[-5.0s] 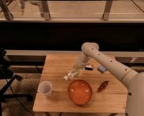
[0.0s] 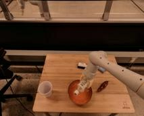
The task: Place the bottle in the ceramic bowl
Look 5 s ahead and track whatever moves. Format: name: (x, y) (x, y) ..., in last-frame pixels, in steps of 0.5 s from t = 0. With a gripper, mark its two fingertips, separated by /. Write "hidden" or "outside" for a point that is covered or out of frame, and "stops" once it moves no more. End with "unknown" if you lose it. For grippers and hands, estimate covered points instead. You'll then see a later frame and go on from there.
clear plastic bottle with white cap: (81, 87) (82, 87) (82, 87) (82, 87) (83, 88) (83, 88) (83, 88) (84, 88) stops
robot's right gripper: (83, 83)/(82, 83) (83, 84)/(82, 83) (84, 84)/(82, 83) (84, 85)/(83, 83) (85, 85)/(83, 83) (85, 85)/(83, 84) stops

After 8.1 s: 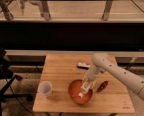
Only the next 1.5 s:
clear plastic bottle with white cap: (86, 88) (85, 89) (84, 92) (84, 94)
robot's right gripper: (86, 85)/(84, 83) (85, 85)/(84, 84) (86, 88)/(77, 86) (89, 88)/(74, 87)

